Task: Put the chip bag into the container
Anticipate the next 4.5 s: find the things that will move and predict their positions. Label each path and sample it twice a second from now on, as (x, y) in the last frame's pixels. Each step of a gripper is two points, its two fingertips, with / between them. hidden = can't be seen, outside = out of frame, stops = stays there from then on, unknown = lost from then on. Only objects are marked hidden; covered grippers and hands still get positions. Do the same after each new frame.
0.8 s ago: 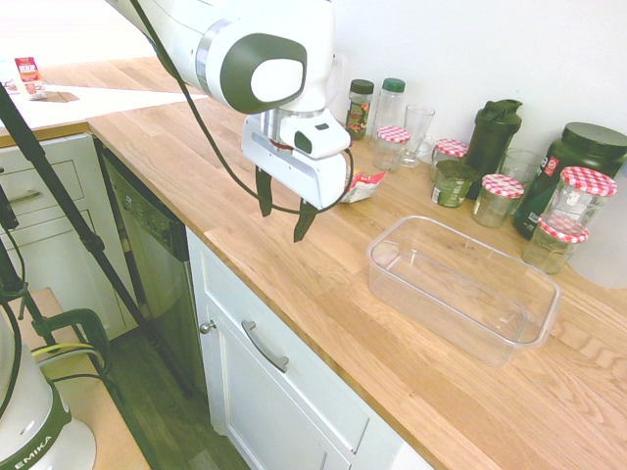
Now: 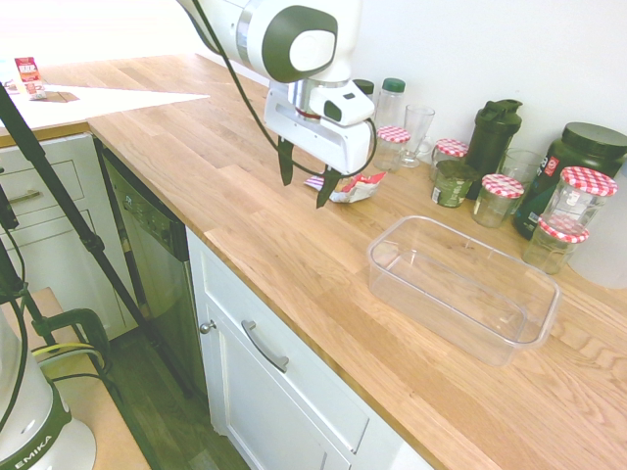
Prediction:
red and white chip bag: (346, 186) (344, 185) (342, 184) (341, 185) (341, 184) (348, 179) (371, 162) (406, 159) (456, 233) (461, 277)
gripper: (321, 203)/(291, 182) (354, 184)/(323, 163) (365, 191)/(336, 169) (364, 199)/(339, 178) (359, 199)/(343, 186) (348, 185)/(346, 183) (352, 144)/(352, 144) (398, 150)/(398, 150) (447, 223)/(447, 223) (456, 270)/(456, 270)

